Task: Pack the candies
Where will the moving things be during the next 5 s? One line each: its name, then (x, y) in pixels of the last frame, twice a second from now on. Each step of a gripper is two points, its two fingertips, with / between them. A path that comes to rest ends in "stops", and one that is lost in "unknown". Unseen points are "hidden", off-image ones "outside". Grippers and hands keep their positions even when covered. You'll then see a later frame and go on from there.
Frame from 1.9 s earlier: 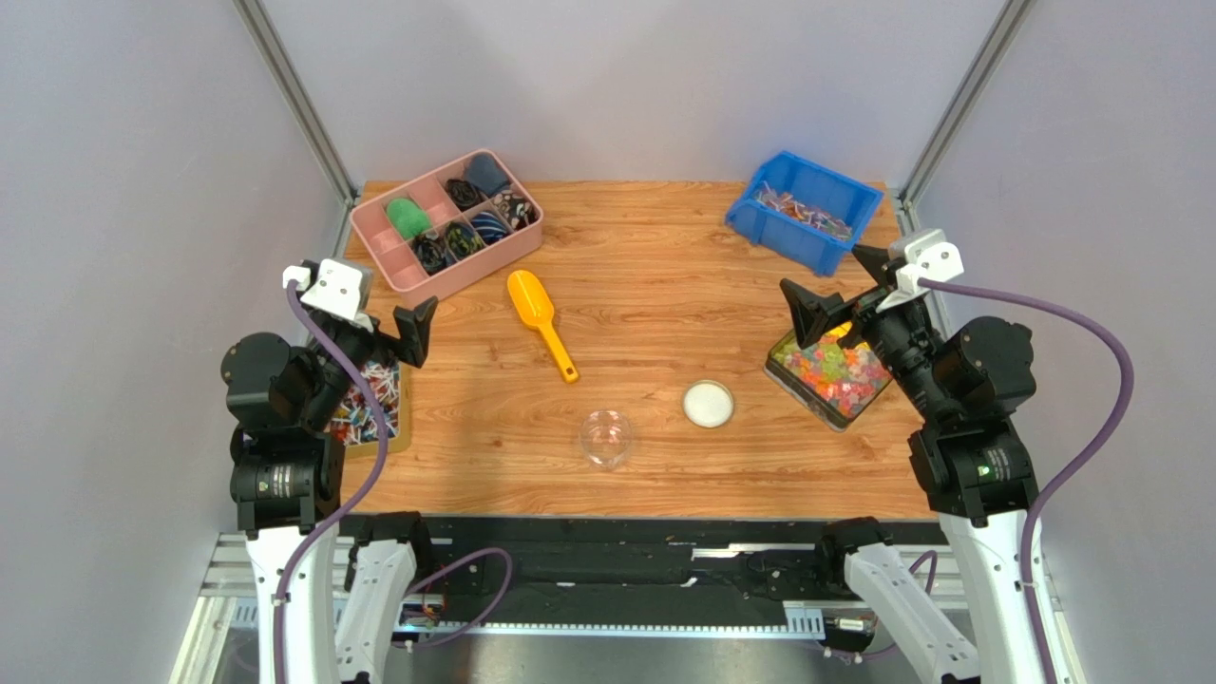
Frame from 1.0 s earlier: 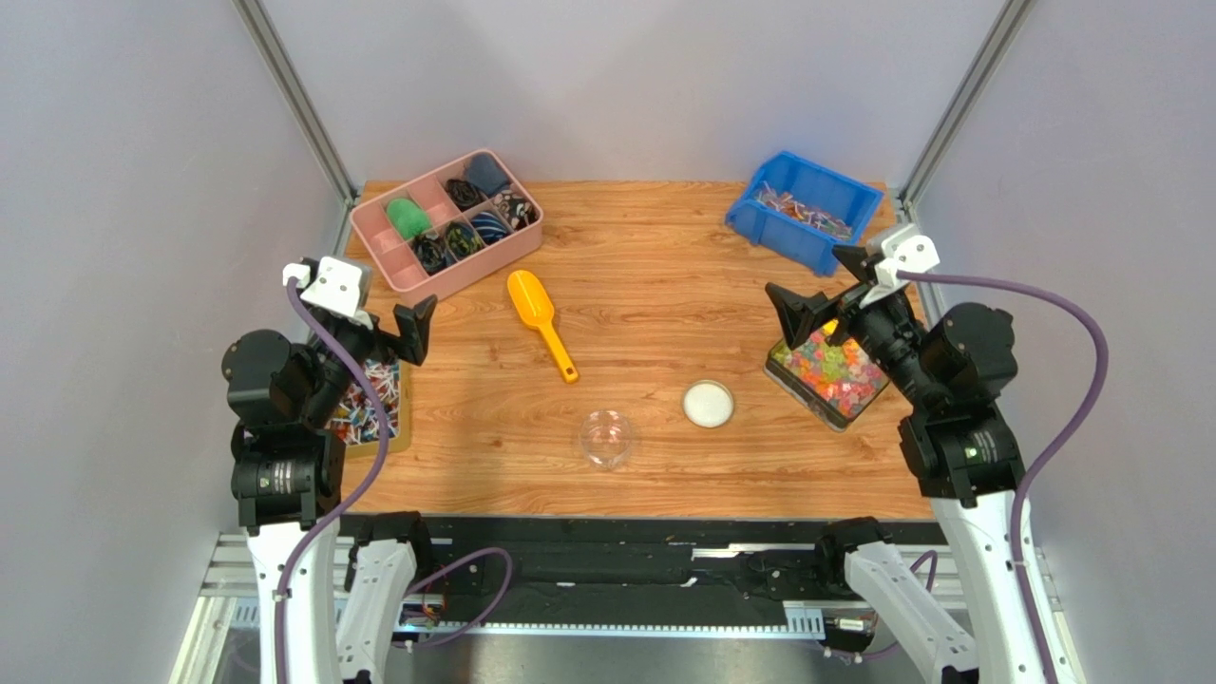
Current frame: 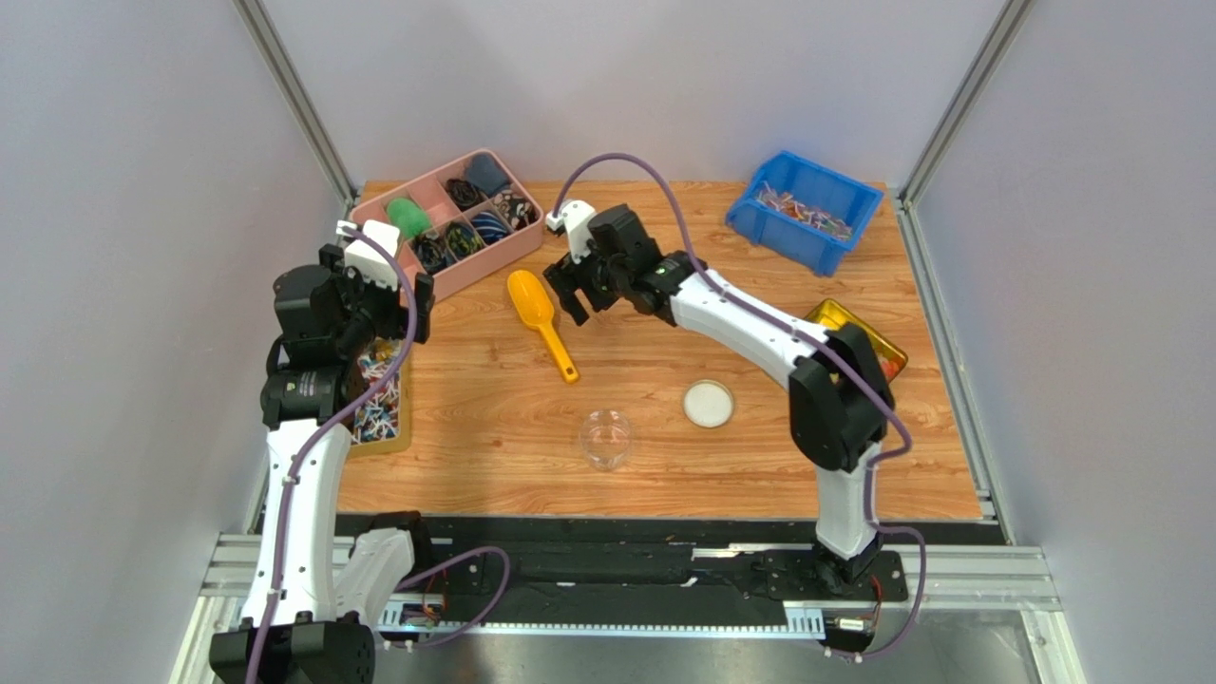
yellow plastic scoop: (541, 323) (541, 323) (543, 322) (561, 315) (667, 280) (689, 282) stops
robot's left gripper: (373, 279)/(430, 296) (370, 280)/(427, 296) (368, 280)/(426, 296) (366, 280)/(424, 296) (369, 287)/(425, 304) (368, 286)/(423, 304) (371, 314)/(423, 333) (343, 331)/(395, 344) (311, 354)/(356, 357) (326, 367)/(352, 368) (335, 375)/(346, 375)
robot's right gripper: (567, 304)/(600, 275) (540, 330)/(568, 307) (546, 351)/(565, 335) (567, 341)/(575, 334) (682, 300)/(691, 296) (698, 306)/(708, 302) (692, 312)/(717, 301) (693, 271)/(725, 257) (697, 266)/(730, 251) (702, 272)/(735, 255) (700, 286)/(731, 269)

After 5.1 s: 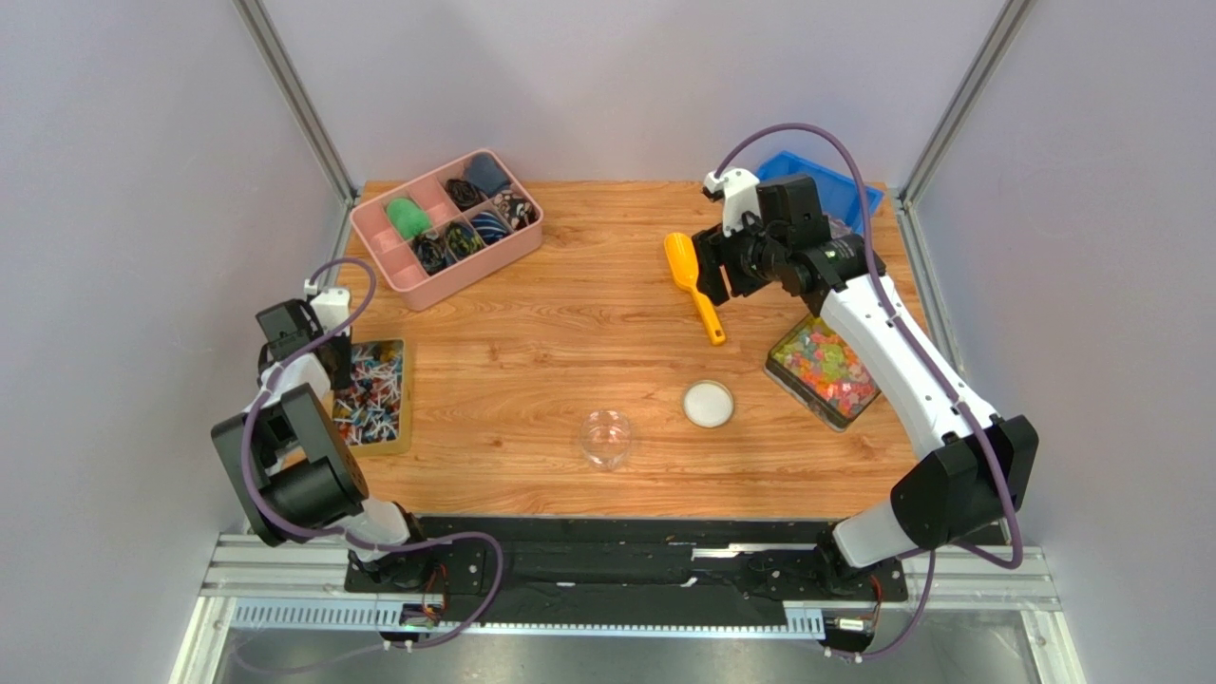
gold tin of lollipops: (372, 395) (380, 395) (421, 366) (480, 325) (508, 319) (517, 327) stops
robot's left gripper: (336, 376)/(345, 376) (350, 370)/(350, 370) (408, 329)/(408, 329) (481, 287)/(481, 287) (516, 285)/(516, 285) (530, 292)/(530, 292) (525, 280)/(536, 304) (496, 224)/(527, 263) (464, 261)/(502, 290) (467, 270)/(506, 296) (474, 270)/(511, 296)
robot's right gripper: (700, 286)/(731, 269) (698, 288)/(729, 270) (699, 291)/(729, 272) (701, 296)/(731, 277) (701, 300)/(731, 281) (701, 306)/(730, 289) (700, 310)/(730, 293) (704, 307)/(733, 292) (697, 310)/(722, 298) (693, 311)/(714, 301) (700, 314)/(709, 309)

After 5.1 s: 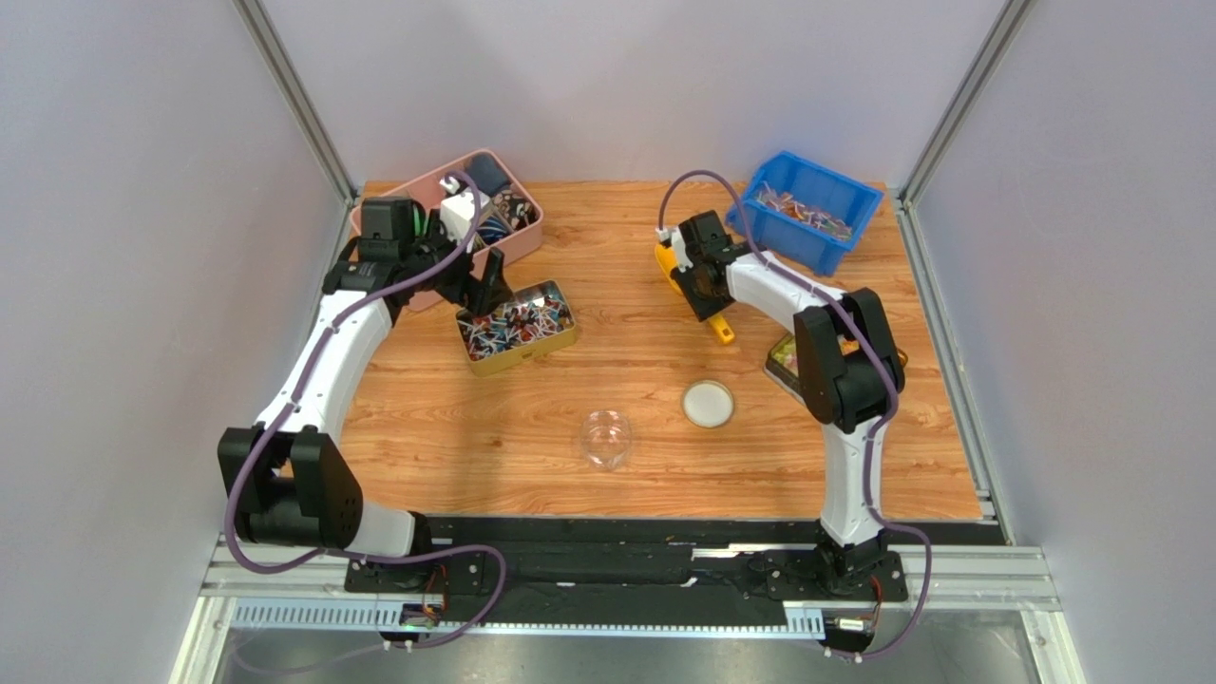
yellow plastic scoop: (692, 291) (636, 281) (607, 321) (597, 321) (585, 319) (583, 319) (583, 333) stops
robot's left gripper: (475, 268)/(512, 294) (499, 264)/(526, 292) (519, 285)/(534, 312) (526, 297)/(537, 317) (531, 305)/(535, 312) (534, 310)/(534, 310) (545, 330)/(545, 330) stops
robot's right gripper: (703, 314)/(712, 308) (674, 314)/(680, 303) (645, 342)/(649, 330) (628, 339)/(632, 327) (611, 334)/(615, 323) (605, 347)/(613, 318) (605, 349)/(616, 317) (599, 368)/(608, 333) (590, 360)/(597, 336) stops

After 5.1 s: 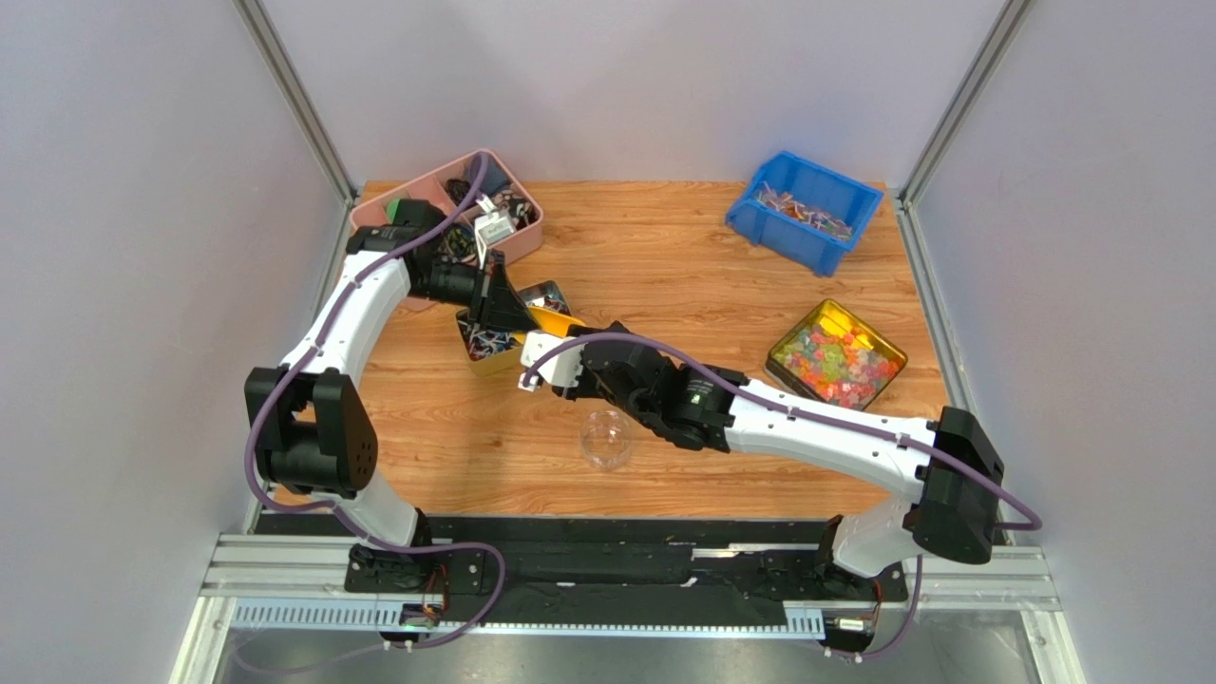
yellow plastic scoop: (578, 336) (580, 334) (588, 330) (598, 323) (619, 309) (626, 314) (627, 319) (627, 321) (627, 321) (624, 325) (614, 320)
robot's left gripper: (543, 330)/(543, 330) (541, 325)/(541, 325) (544, 321)/(545, 335) (510, 288)/(525, 307) (458, 312)/(496, 320) (457, 334)/(479, 336) (464, 332)/(465, 332) (469, 321)/(470, 321) (474, 330)/(474, 331) stops
robot's right gripper: (588, 359)/(595, 335) (593, 346)/(597, 336) (595, 344)/(599, 332) (619, 341)/(623, 329) (636, 331)/(641, 319) (645, 333)/(650, 322) (645, 337)/(650, 326) (644, 338)/(649, 326) (644, 338)/(649, 327) (643, 340)/(648, 328) (633, 337)/(637, 325)

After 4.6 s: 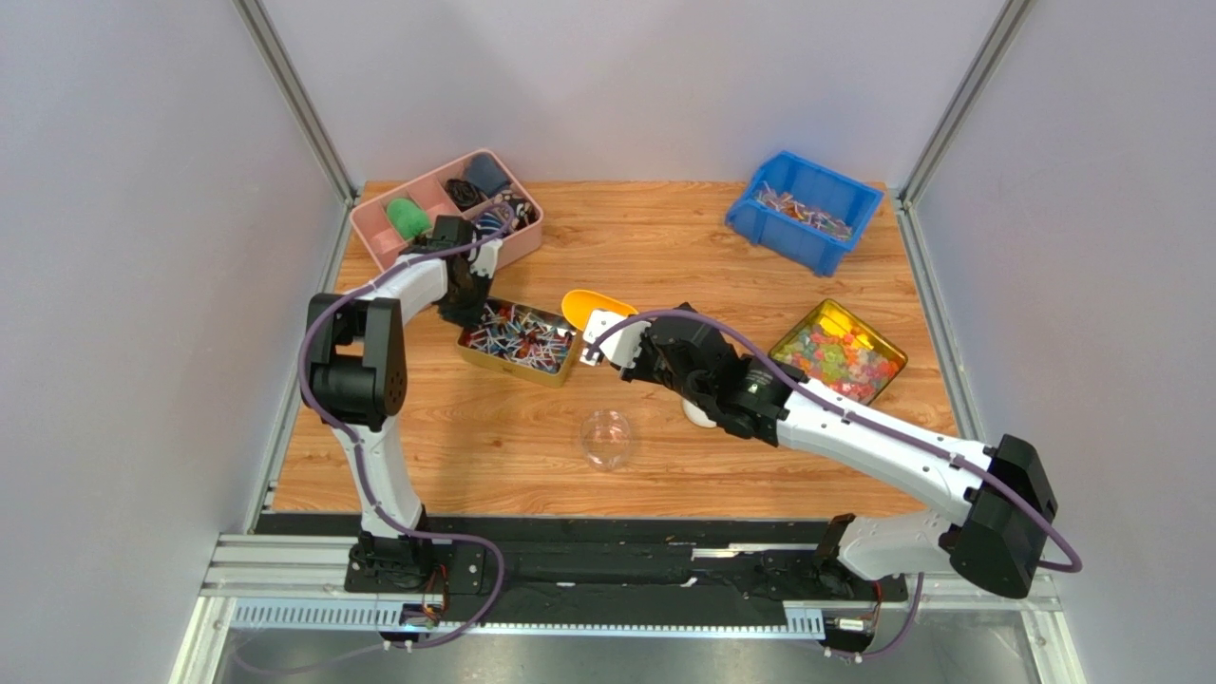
yellow plastic scoop: (623, 327) (611, 317) (610, 312) (611, 291) (612, 278) (611, 280) (610, 281) (610, 281) (610, 282) (607, 286) (597, 299)
gold tin of lollipops: (519, 340) (516, 334) (507, 306) (534, 309) (552, 313) (552, 317) (549, 324) (548, 327) (548, 328) (540, 332) (536, 332)
robot's left gripper: (475, 329)/(476, 330) (474, 327)/(474, 327) (466, 288)/(466, 288) (503, 292)/(503, 292) (528, 306)/(528, 306) (523, 317)/(523, 317) (522, 333)/(522, 333) (519, 329)/(519, 329) (525, 323)/(525, 323) (504, 326)/(504, 326) (492, 314)/(492, 314)
robot's right gripper: (643, 342)/(647, 331) (628, 333)/(632, 322) (619, 323)/(622, 311) (638, 297)/(643, 285) (641, 293)/(647, 281) (640, 295)/(645, 283) (637, 296)/(643, 284) (637, 295)/(643, 282) (636, 296)/(642, 284) (631, 301)/(636, 289) (614, 298)/(617, 287)

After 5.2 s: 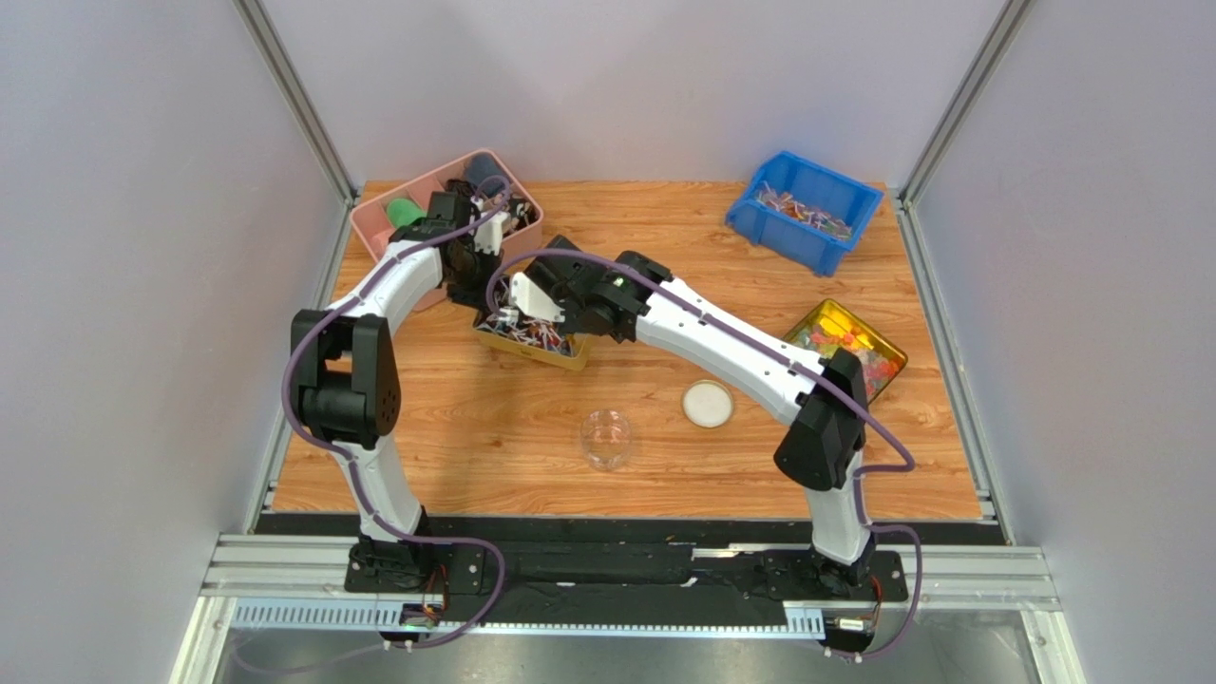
yellow plastic scoop: (593, 304) (591, 315) (575, 319) (562, 328) (550, 329) hidden hidden (559, 329) (574, 321) (587, 321) (610, 330)
robot's right gripper: (619, 308)/(620, 297) (609, 312)/(607, 301) (608, 318)/(604, 308) (590, 333)/(586, 323) (572, 344)/(570, 333) (560, 348)/(560, 337) (557, 350)/(558, 340) (568, 342)/(571, 331) (584, 330)/(587, 320) (598, 329)/(601, 320) (620, 341)/(624, 331)

